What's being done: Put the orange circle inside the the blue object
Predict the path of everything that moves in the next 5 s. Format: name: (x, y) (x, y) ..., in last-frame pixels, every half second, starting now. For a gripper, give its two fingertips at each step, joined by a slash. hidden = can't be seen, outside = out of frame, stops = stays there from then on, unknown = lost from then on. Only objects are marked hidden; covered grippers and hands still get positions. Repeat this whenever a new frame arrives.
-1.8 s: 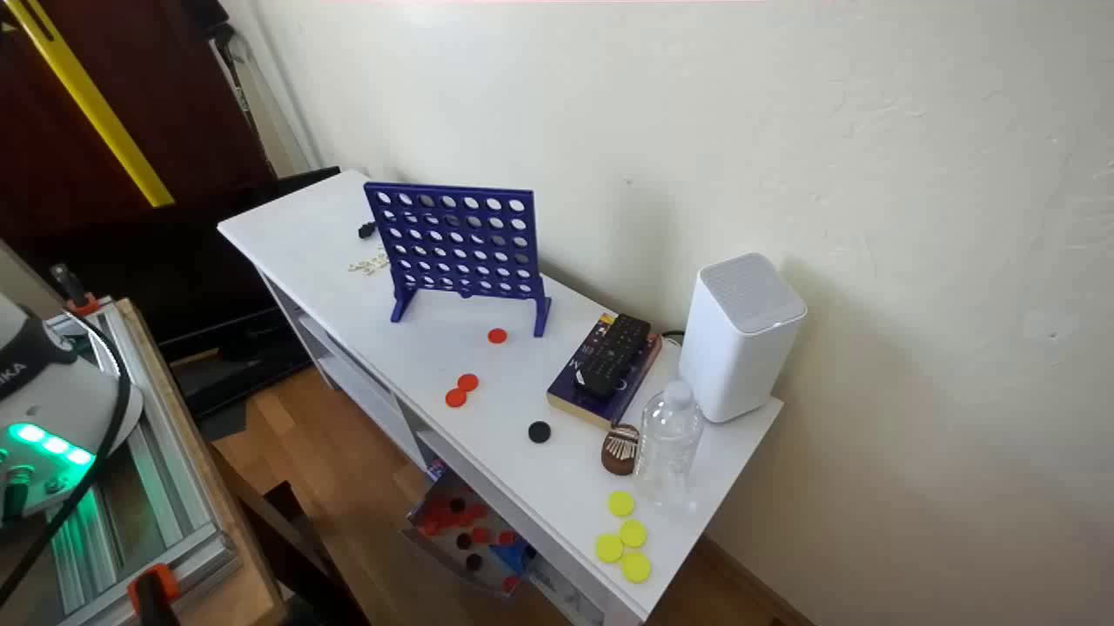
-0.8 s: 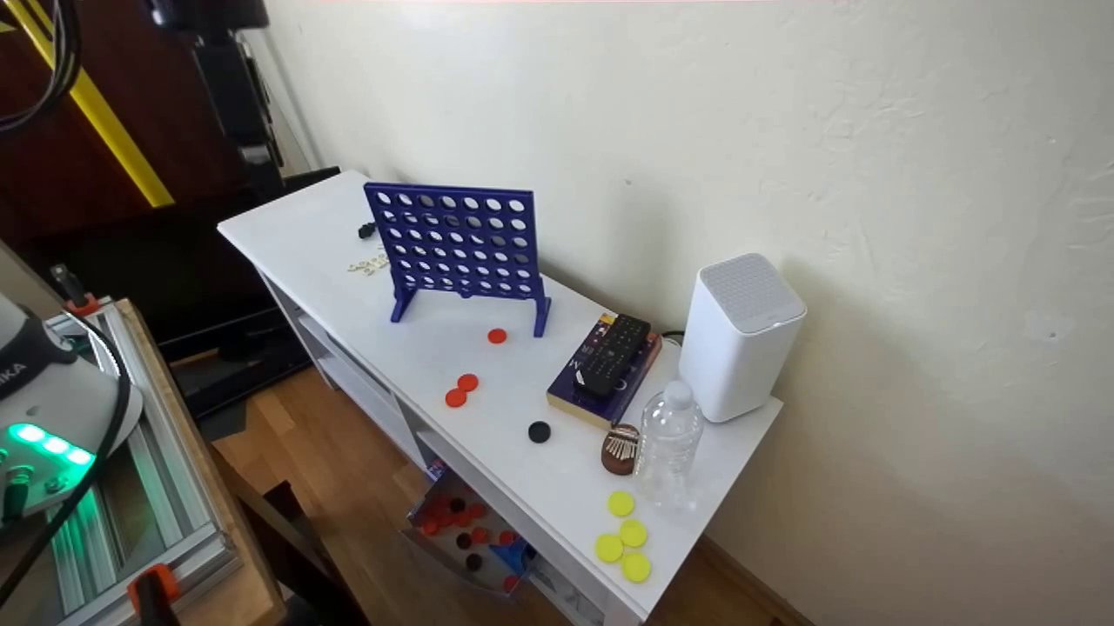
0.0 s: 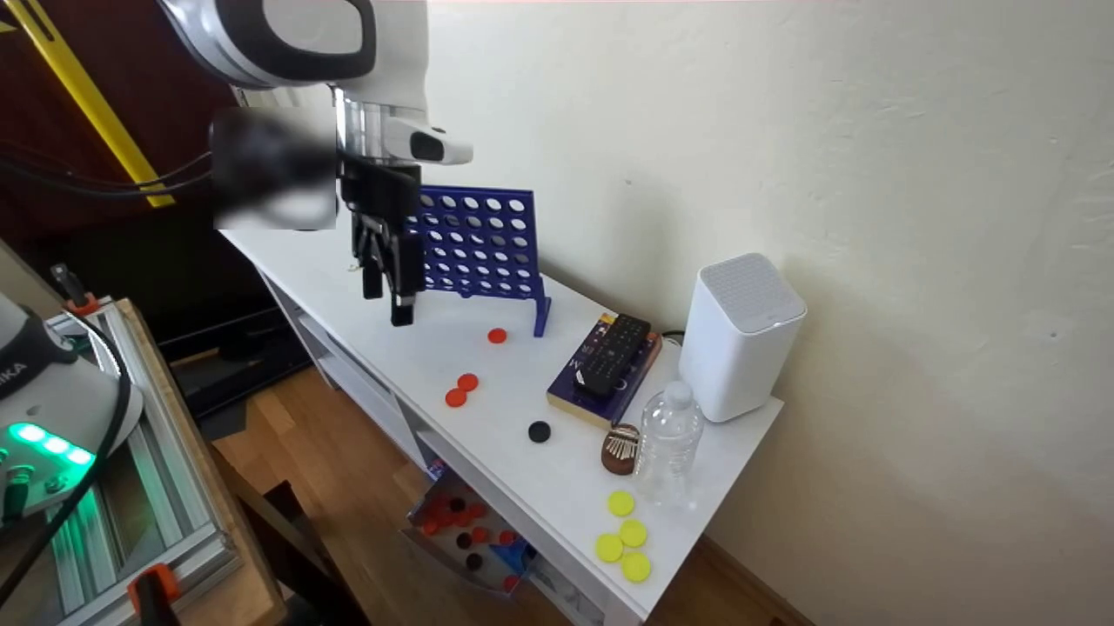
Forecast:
gripper: (403, 324)/(376, 300) (423, 341)/(394, 319) (438, 368)/(402, 345) (463, 412)/(423, 390) (481, 419)/(438, 400) (490, 413)/(443, 395) (486, 411)/(443, 395) (489, 410)/(442, 393) (486, 407)/(440, 393) (483, 409)/(440, 395) (472, 413)/(451, 406)

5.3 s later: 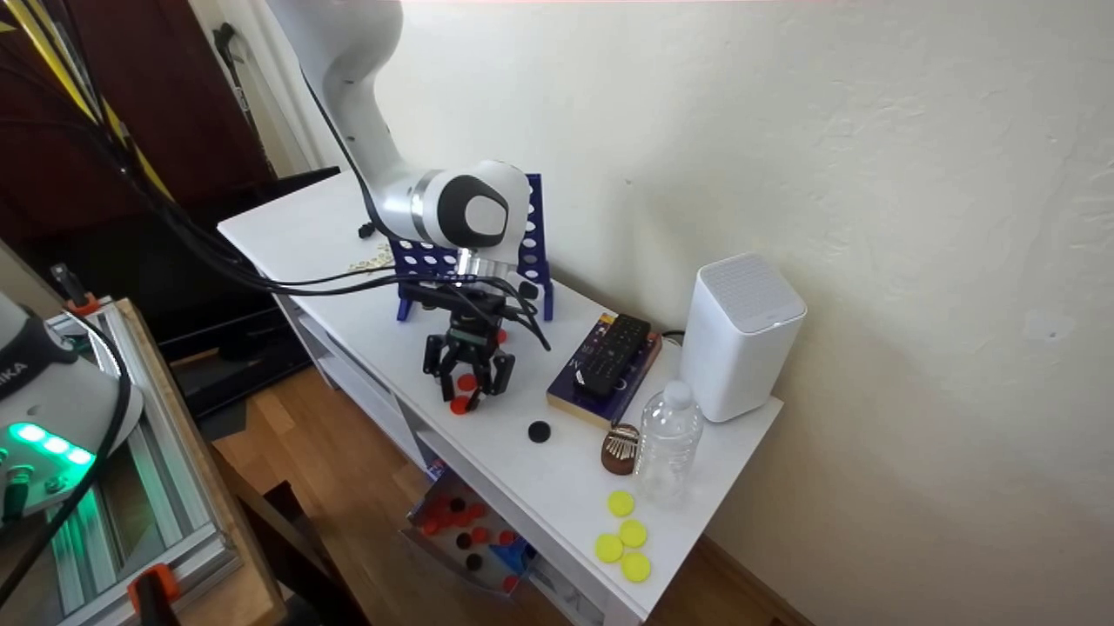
orange disc: (460, 405) (460, 410) (460, 414) (460, 417) (460, 417) (460, 417) (460, 417) (460, 418) (462, 420) (467, 423) (474, 425)
gripper: (470, 415)/(448, 407) (469, 420)/(448, 412) (476, 415)/(455, 406) (481, 409)/(450, 396) (485, 407)/(438, 389) (489, 416)/(442, 397) (489, 424)/(446, 406) (486, 429)/(446, 412) (481, 435)/(450, 422) (475, 435)/(457, 427) (481, 436)/(462, 428)

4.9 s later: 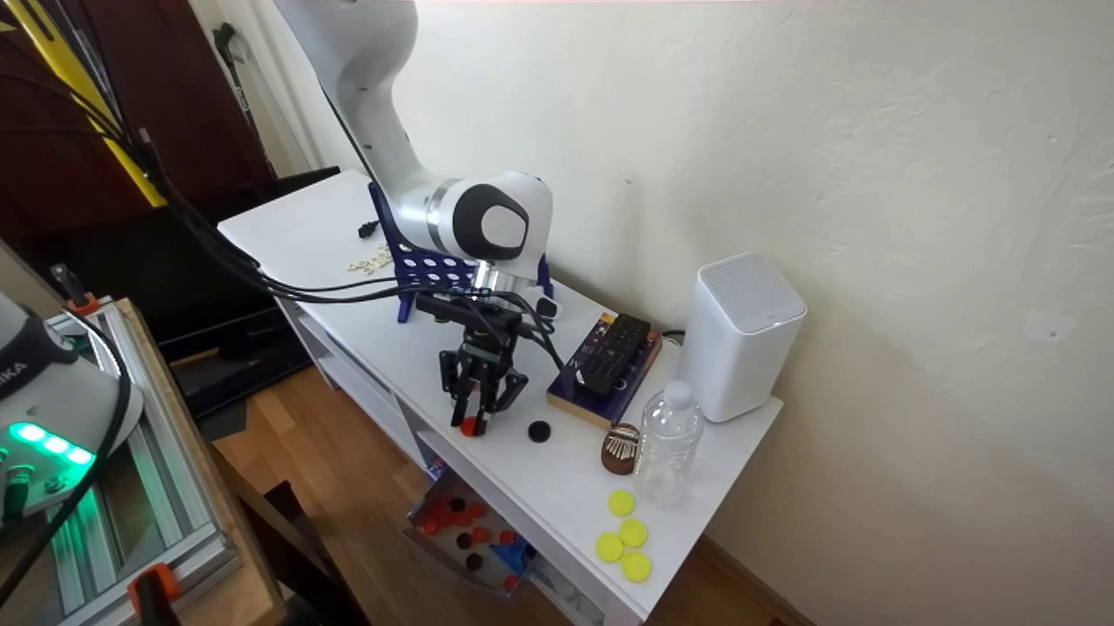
orange disc: (470, 426) (480, 416) (480, 386) (478, 341) (481, 292) (485, 243) (484, 209) (485, 179) stops
gripper: (477, 436)/(459, 428) (490, 427)/(472, 420) (490, 395)/(472, 389) (488, 348)/(469, 343) (492, 291)/(472, 288) (500, 247)/(477, 247) (499, 216)/(475, 217) (501, 184)/(477, 186) stops

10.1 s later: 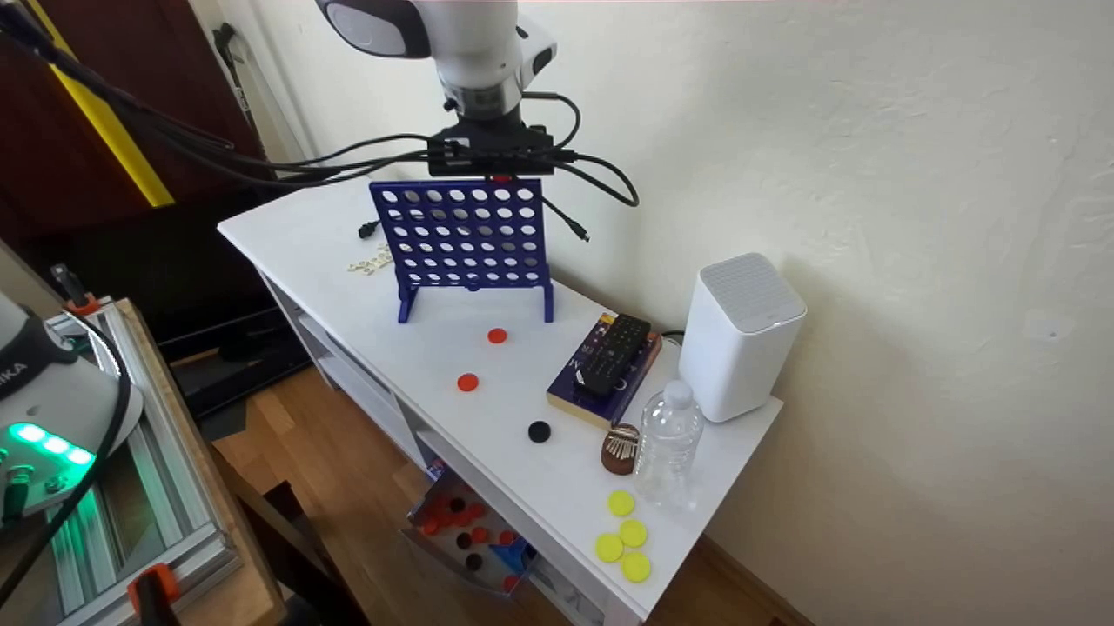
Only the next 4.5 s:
orange disc: (501, 176) (502, 176) (503, 176) (516, 253) (520, 278) stops
gripper: (513, 181)/(491, 182) (513, 182)/(491, 182) (513, 182)/(491, 182) (523, 183)/(477, 184) (528, 182)/(469, 183) (517, 190)/(458, 186) (503, 185)/(442, 175) (492, 215)/(431, 200) (483, 243)/(418, 231) (477, 249)/(411, 236)

